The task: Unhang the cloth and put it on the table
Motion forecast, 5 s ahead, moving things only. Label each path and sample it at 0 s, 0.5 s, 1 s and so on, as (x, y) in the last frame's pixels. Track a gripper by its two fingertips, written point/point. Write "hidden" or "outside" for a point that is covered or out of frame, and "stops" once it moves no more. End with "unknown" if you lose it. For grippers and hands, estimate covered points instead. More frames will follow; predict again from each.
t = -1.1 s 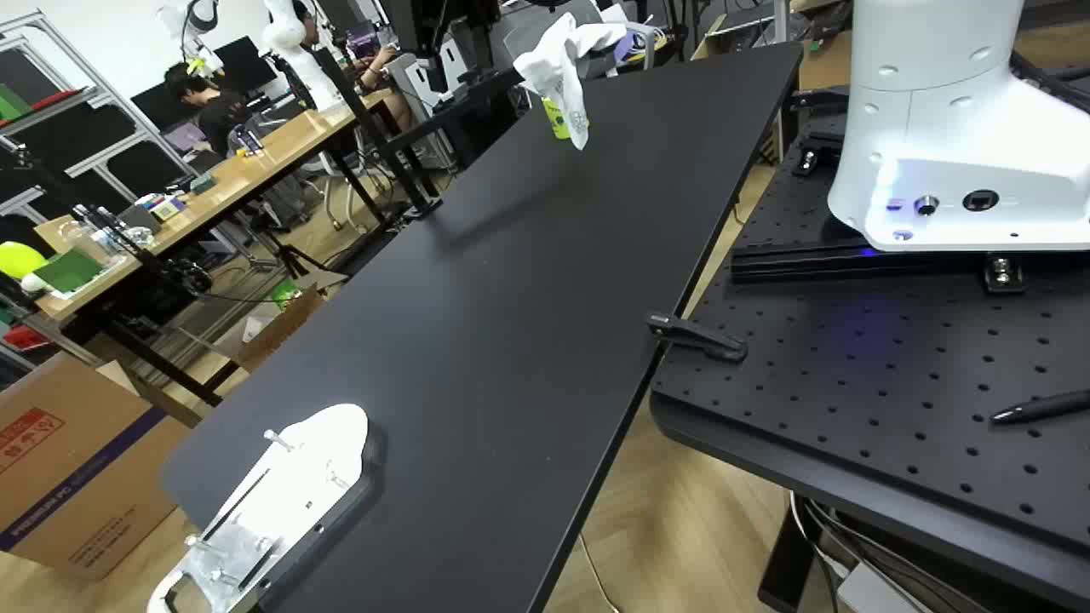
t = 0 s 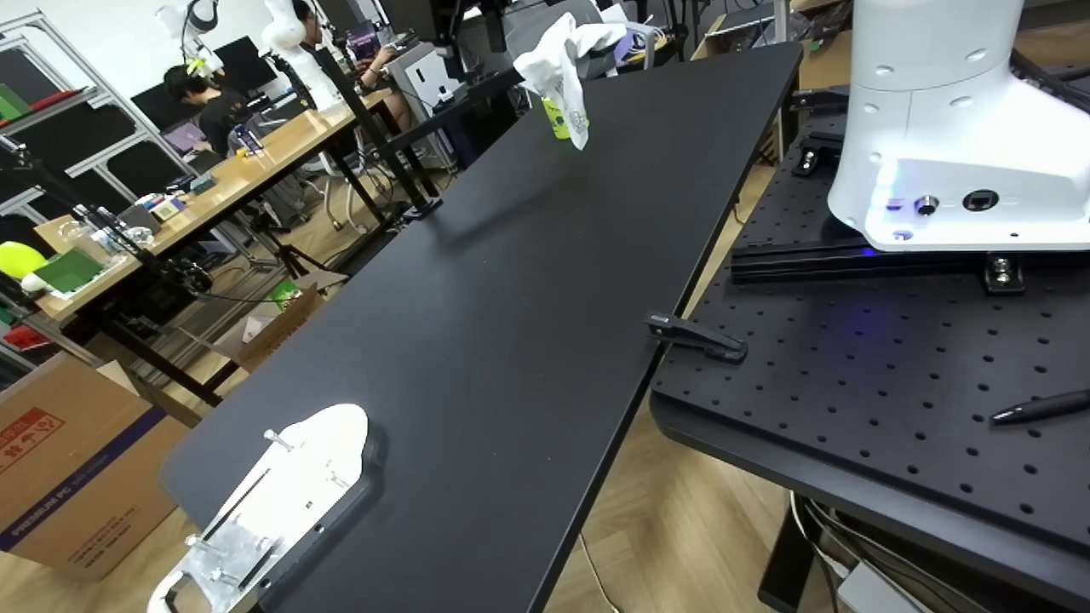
white cloth: (564, 70) (564, 70) (564, 70) (564, 70) (564, 70) (564, 70) (564, 70) (562, 75) (557, 77) (552, 78) (524, 127)
black robot gripper: (456, 75)/(497, 49) outside outside outside outside (543, 24)/(577, 5) (548, 36)/(572, 22) (558, 39)/(566, 35) (547, 41)/(554, 37) (534, 42)/(541, 39) (497, 82)/(504, 79)

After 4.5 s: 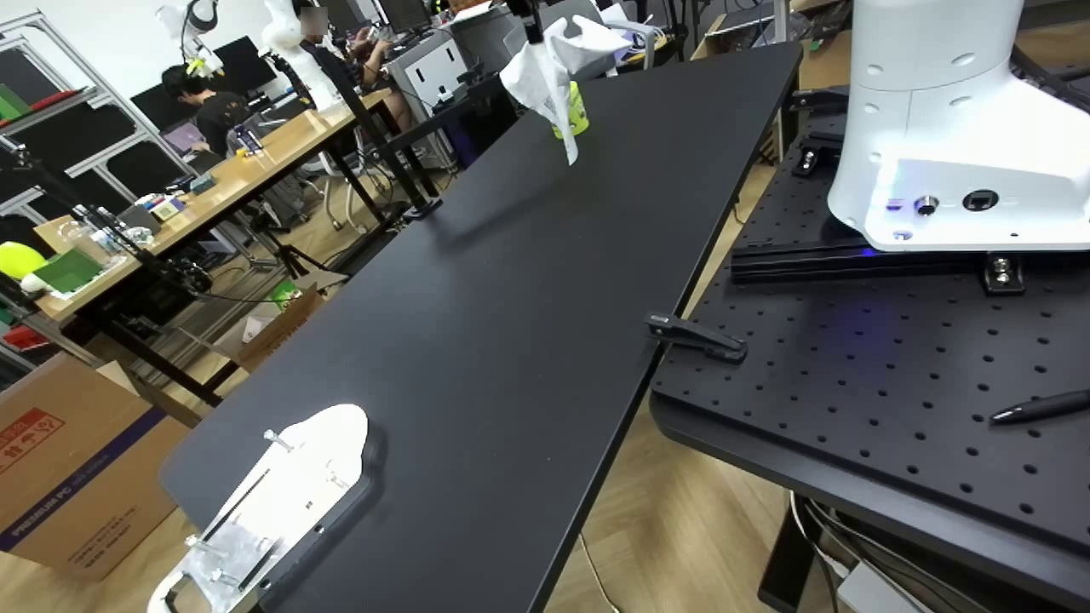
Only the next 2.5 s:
white cloth: (552, 78) (522, 130) (502, 179) (497, 219) stops
black robot gripper: (533, 43)/(540, 39) (495, 85)/(502, 82) (470, 129)/(477, 126) (466, 174)/(473, 170) (473, 193)/(486, 178) (470, 198)/(489, 172)

